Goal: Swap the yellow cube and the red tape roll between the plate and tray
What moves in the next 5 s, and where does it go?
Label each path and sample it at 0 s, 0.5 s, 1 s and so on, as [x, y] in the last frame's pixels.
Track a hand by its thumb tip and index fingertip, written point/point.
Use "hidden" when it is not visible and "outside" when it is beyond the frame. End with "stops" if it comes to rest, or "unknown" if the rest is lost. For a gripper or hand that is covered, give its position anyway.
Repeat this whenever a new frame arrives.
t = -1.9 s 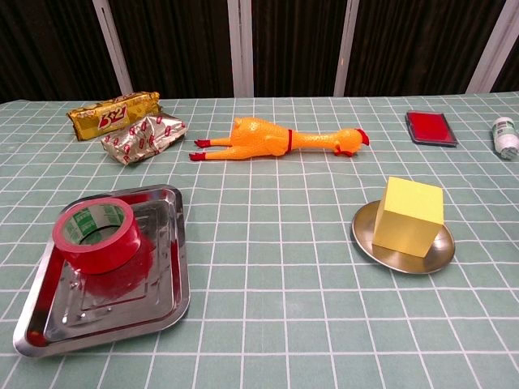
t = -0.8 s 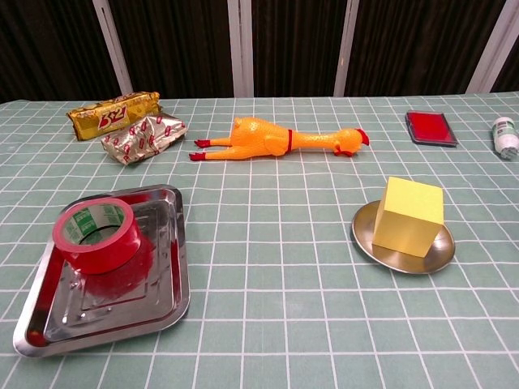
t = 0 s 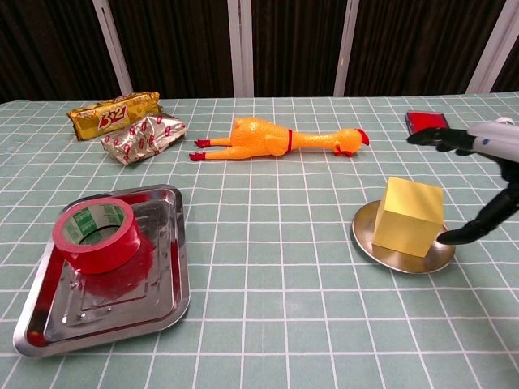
yellow cube: [409, 216] [409, 216] [408, 224] [385, 186] [299, 166] [268, 186] stops
red tape roll: [97, 235] [97, 235] [97, 235] [97, 235] [97, 235] [97, 235] [97, 235] [97, 235] [97, 235] [107, 229] [113, 219]
rectangular metal tray: [107, 269] [107, 269] [107, 269] [107, 269] [107, 269] [107, 269] [107, 269] [107, 269] [107, 269] [121, 263] [121, 263]
left robot hand: outside outside outside outside outside outside outside [0, 207]/[6, 130] [56, 246]/[109, 175] [84, 263]/[135, 198] [99, 246]/[144, 189]
right robot hand: [439, 239]/[408, 140] [405, 243]/[383, 156] [403, 241]/[384, 174] [376, 200]/[369, 149] [289, 180]/[281, 132] [268, 212]/[250, 135] [365, 161]/[344, 62] outside outside outside outside

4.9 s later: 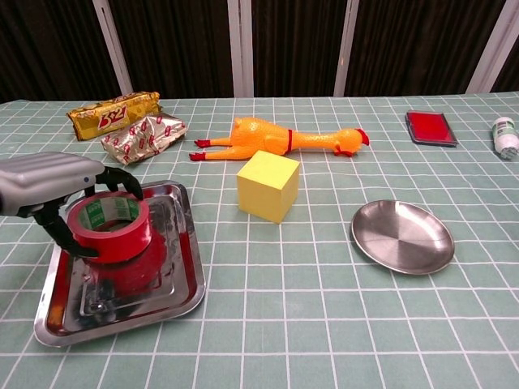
yellow cube: [268, 186] [268, 186] [268, 186] [271, 185] [272, 185] [272, 185] [272, 185] [271, 185] [266, 167] [198, 147] [101, 182]
red tape roll: [109, 227] [126, 187] [217, 210] [258, 244] [268, 258] stops
left robot hand: [96, 254]/[141, 198] [111, 217]/[154, 155] [200, 241]/[246, 176] [247, 277]/[295, 215] [265, 241]/[311, 172] [279, 194]/[316, 126] [284, 192]/[315, 133] [282, 202]/[308, 153] [277, 186]/[297, 148] [208, 165]/[228, 128] [104, 200]/[133, 158]

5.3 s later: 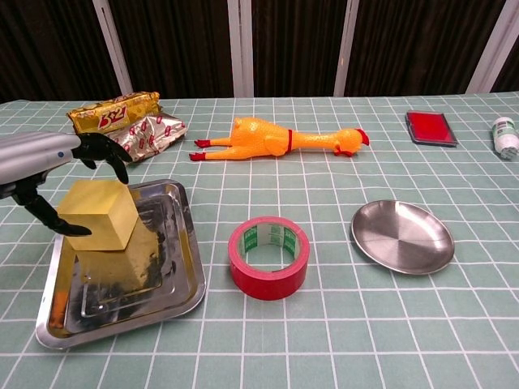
red tape roll: [268, 258] [268, 258] [268, 258] [268, 258] [268, 258] [268, 258] [285, 240] [312, 210] [396, 199] [397, 220] [402, 224]
left robot hand: [90, 233]/[126, 182] [54, 158]/[75, 81] outside outside outside outside outside outside outside outside outside
right robot hand: outside outside [456, 286]/[387, 164] [302, 292]/[247, 182] [269, 288]/[227, 190] [266, 287]/[228, 195] [284, 272]/[248, 188] [312, 241]/[279, 168] [397, 226]/[360, 157] [399, 245]/[364, 179] [429, 220]/[390, 136]

